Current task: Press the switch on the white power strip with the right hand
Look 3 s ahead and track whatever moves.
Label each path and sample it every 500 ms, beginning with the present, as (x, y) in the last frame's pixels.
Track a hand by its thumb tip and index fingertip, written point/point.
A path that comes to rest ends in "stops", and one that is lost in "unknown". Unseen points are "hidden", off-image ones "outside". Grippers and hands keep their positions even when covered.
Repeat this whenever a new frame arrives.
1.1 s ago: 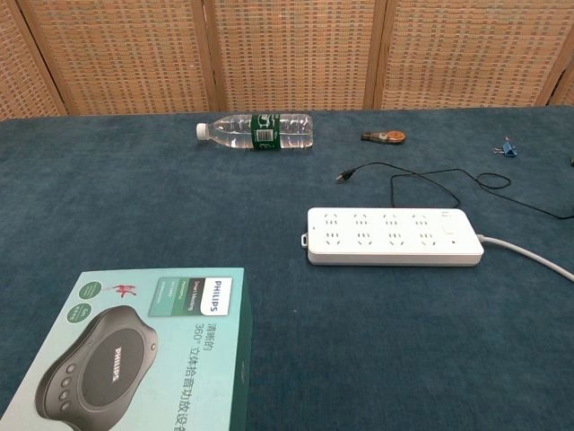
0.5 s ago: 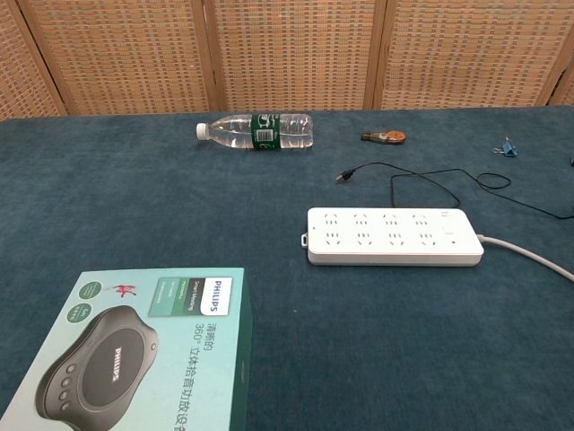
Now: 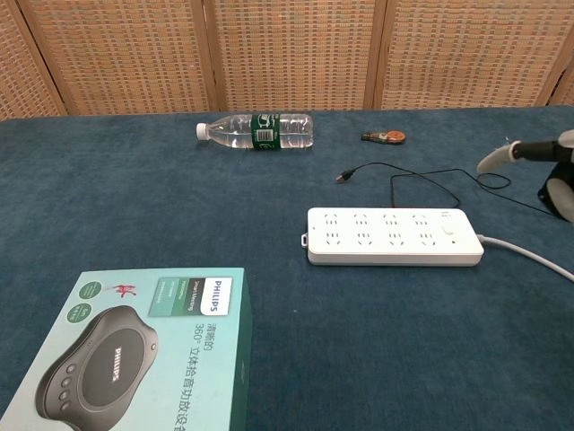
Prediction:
right robot hand: (552, 182)/(479, 170) (500, 207)/(450, 207) (486, 218)/(443, 220) (488, 226)/(446, 229) (485, 225)/(446, 231) (496, 216)/(455, 209) (538, 176)/(492, 111)

